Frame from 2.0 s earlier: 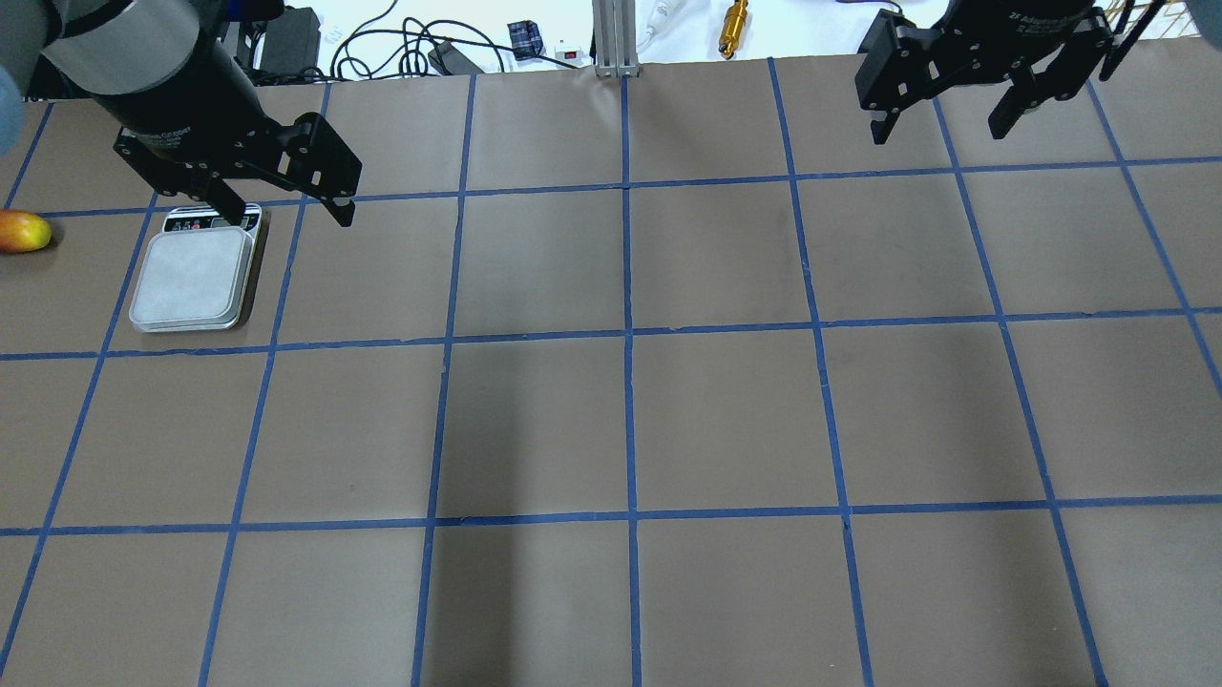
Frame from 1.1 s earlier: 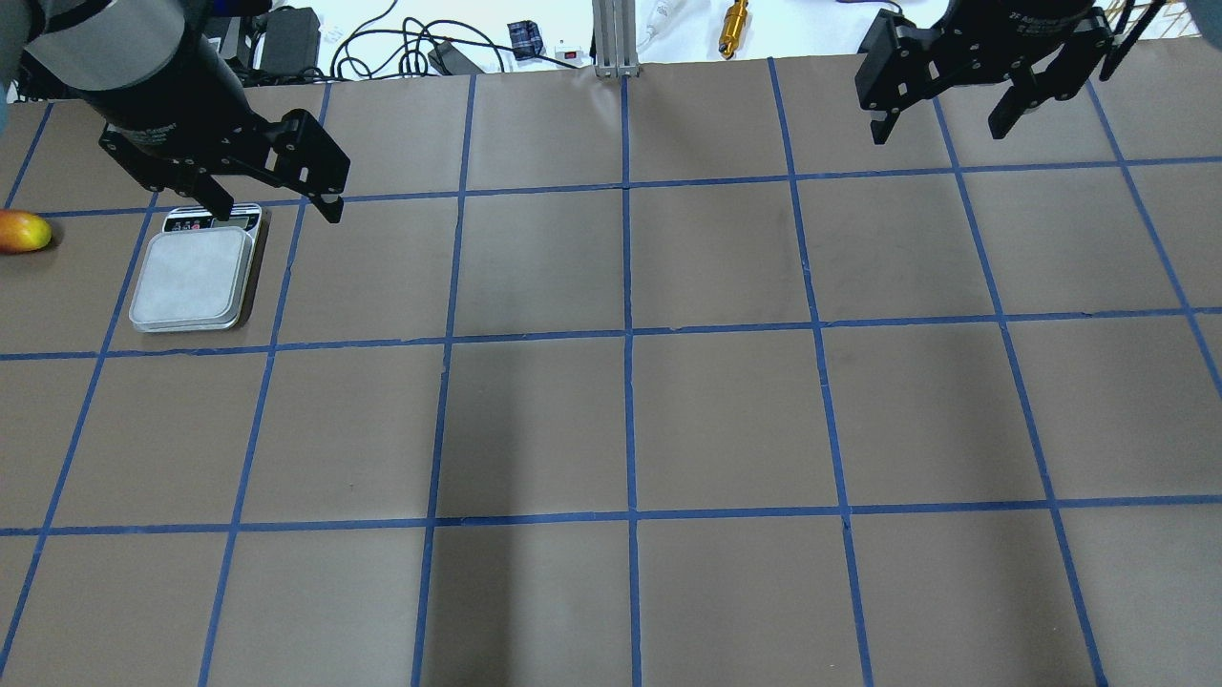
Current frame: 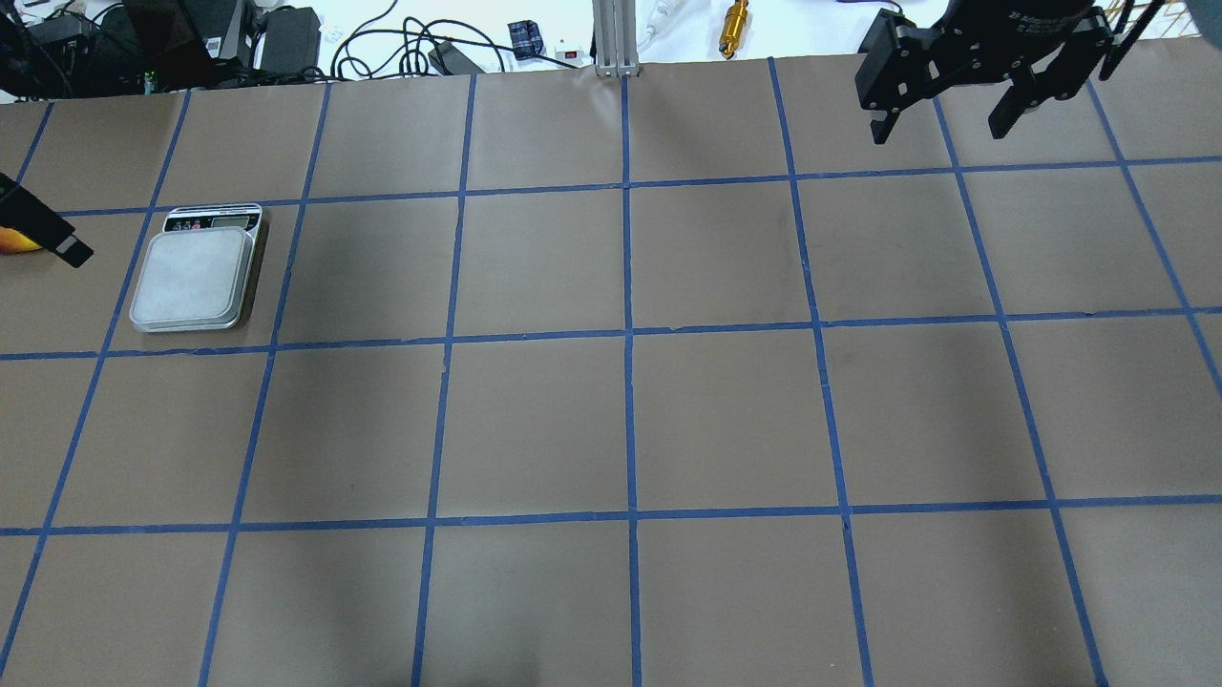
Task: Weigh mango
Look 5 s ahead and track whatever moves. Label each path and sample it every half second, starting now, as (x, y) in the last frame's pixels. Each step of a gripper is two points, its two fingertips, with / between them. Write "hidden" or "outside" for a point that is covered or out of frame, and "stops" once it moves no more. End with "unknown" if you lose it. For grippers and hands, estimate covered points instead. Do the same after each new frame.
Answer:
robot's left gripper: (31, 225)/(89, 258) outside/(1, 266) outside outside outside outside (6, 209)/outside (21, 216)/(11, 268) (24, 223)/(17, 260) (20, 213)/(12, 250) (46, 220)/(38, 259)

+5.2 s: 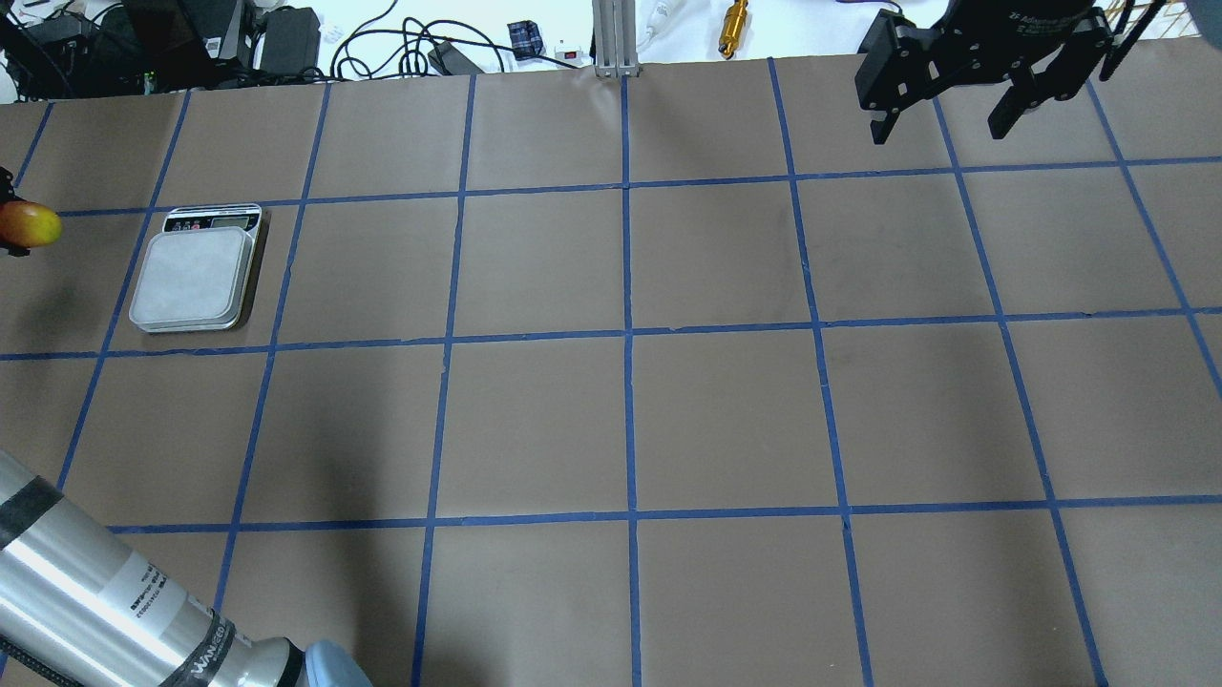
red-yellow mango: (17, 223) (103, 232) (142, 246) (161, 255) (170, 257) stops
robot's left gripper: (60, 224)/(52, 262) (117, 225)/(109, 265) (154, 240)/(147, 278) (181, 250)/(174, 287) (188, 251)/(181, 288) (183, 238)/(172, 291) (140, 211)/(131, 270) (63, 204)/(58, 270) (1, 238)/(9, 308) (95, 242)/(153, 289) (243, 261)/(334, 280)

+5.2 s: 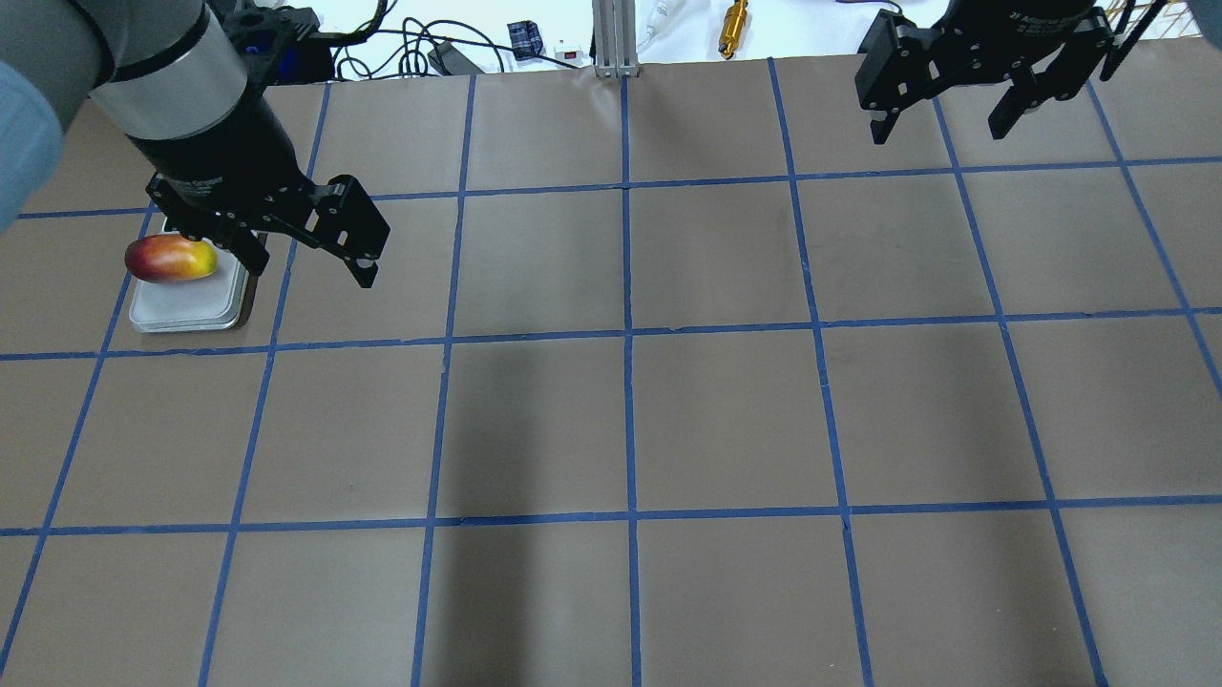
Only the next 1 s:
robot's left gripper: (265, 267)/(362, 278) (278, 239)/(380, 239) (279, 232)/(380, 231)

